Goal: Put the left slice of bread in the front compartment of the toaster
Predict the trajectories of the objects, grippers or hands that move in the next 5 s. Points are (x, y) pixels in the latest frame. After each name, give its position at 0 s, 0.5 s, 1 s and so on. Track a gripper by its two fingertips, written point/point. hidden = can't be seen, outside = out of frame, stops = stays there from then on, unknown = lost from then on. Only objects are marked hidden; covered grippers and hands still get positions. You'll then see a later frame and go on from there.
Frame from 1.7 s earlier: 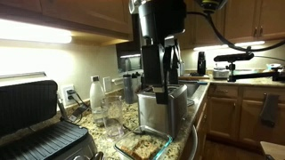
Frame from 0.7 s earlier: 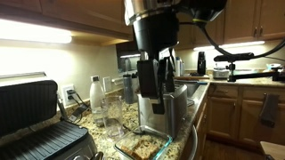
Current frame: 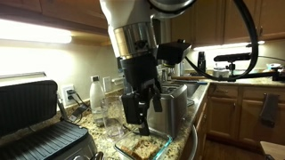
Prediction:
slice of brown bread: (132, 145) (132, 145) (132, 145) (132, 145) (132, 145) (132, 145) (132, 148) (132, 151) (128, 138) (128, 125) (130, 114)
black two-finger gripper: (145, 135)/(159, 111) (134, 143)/(150, 120) (126, 152)/(142, 128) (118, 158)/(136, 136) (117, 158)/(135, 139) (122, 158)/(132, 146) (123, 153)/(129, 145) (122, 147)/(126, 141) (118, 132)/(122, 127) (119, 118)/(123, 113) (121, 105)/(126, 101)

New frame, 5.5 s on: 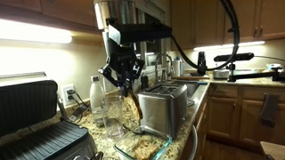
slice of brown bread: (133, 106) (140, 97) (146, 87) (153, 80) (162, 79) (168, 80) (171, 83) (169, 84) (167, 87) (168, 91) (167, 98)
black two-finger gripper: (125, 96)/(130, 93) (133, 87)/(138, 84) (141, 78)/(145, 76) (149, 71)/(154, 70) (159, 71)/(163, 70) (166, 72)/(170, 71) (169, 74)/(173, 73) (167, 75)/(171, 74) (166, 78)/(170, 78) (167, 81)/(171, 80) (165, 81)/(174, 81)

